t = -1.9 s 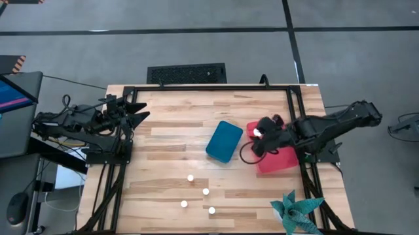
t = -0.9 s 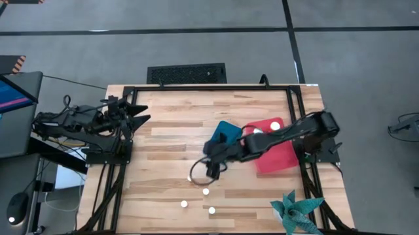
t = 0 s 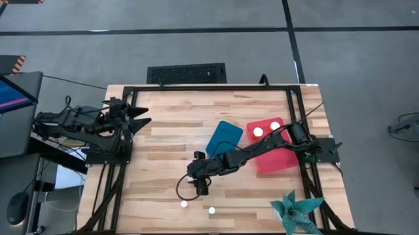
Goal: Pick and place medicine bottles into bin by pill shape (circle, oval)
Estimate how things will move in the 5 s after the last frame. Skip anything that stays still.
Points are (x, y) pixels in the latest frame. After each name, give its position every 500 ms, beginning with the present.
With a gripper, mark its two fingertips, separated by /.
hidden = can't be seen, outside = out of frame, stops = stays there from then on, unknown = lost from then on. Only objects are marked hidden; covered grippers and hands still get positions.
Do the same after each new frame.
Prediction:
small white-capped medicine bottle: (191, 179) (191, 179) (191, 179) (191, 179) hidden hidden hidden hidden hidden hidden (222, 134)
robot's right gripper: (189, 184)/(188, 172) (190, 184)/(190, 172) (188, 186)/(187, 175) (189, 182)/(189, 173) (189, 177)/(189, 172) (205, 138)/(206, 133) (220, 135)/(222, 131) (219, 135)/(221, 130) (218, 137)/(223, 129) (222, 129)/(228, 121) (214, 138)/(218, 129)

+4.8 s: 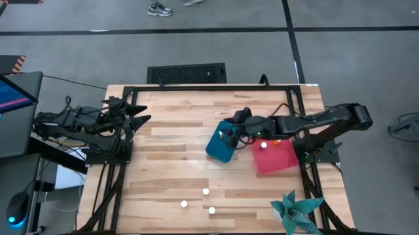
robot's right gripper: (219, 129)/(224, 120) (199, 153)/(203, 142) (194, 170)/(198, 159) (198, 181)/(201, 170) (203, 197)/(205, 186) (204, 197)/(205, 185) (204, 196)/(206, 185) (204, 196)/(206, 184) (205, 194)/(205, 187) (205, 190)/(205, 184) (221, 144)/(223, 139)

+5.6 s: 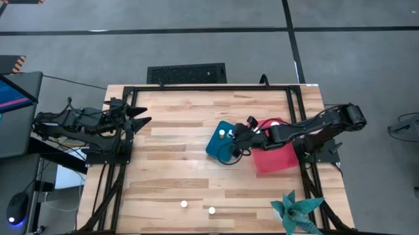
robot's right gripper: (229, 134)/(232, 130) (227, 135)/(229, 130) (227, 134)/(230, 130) (226, 134)/(230, 128) (225, 133)/(231, 126) (218, 142)/(222, 133) (199, 179)/(201, 168) (205, 211)/(206, 199) (211, 223)/(211, 208) (211, 218)/(211, 204) (211, 219)/(211, 205)

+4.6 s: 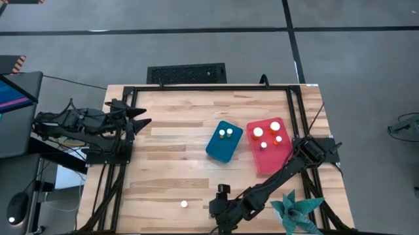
robot's right gripper: (212, 217)/(212, 203) (211, 219)/(211, 205) (211, 216)/(211, 207) (210, 210)/(211, 204) (219, 157)/(221, 151) (229, 140)/(232, 135) (227, 145)/(229, 140) (223, 144)/(225, 139) (223, 144)/(225, 139) (222, 145)/(226, 136) (208, 144)/(210, 133)

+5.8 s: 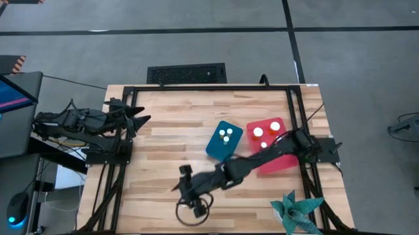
small white-capped medicine bottle: (184, 205) hidden hidden hidden hidden hidden (222, 148) (221, 149) stops
robot's right gripper: (176, 202)/(173, 189) (181, 214)/(178, 202) (184, 211)/(182, 200) (184, 209)/(183, 202) (183, 204)/(182, 197) (216, 146)/(217, 140) (222, 150)/(223, 145) (219, 151)/(221, 146) stops

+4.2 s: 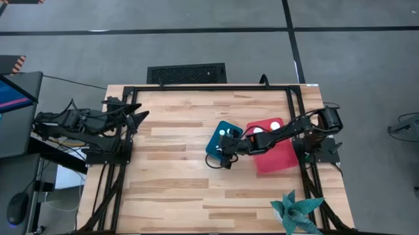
robot's left gripper: (141, 105)/(148, 112) (141, 105)/(148, 112) (141, 105)/(148, 112) (141, 105)/(148, 112) (141, 106)/(148, 113) (139, 105)/(141, 116) (155, 126)/(155, 137) (161, 133)/(159, 143) stops
robot's right gripper: (218, 152)/(219, 147) (218, 153)/(220, 146) (216, 154)/(218, 145) (222, 141)/(224, 132) (274, 106)/(275, 98) (284, 116)/(285, 109) (267, 133)/(267, 126) (264, 143)/(262, 136) stops

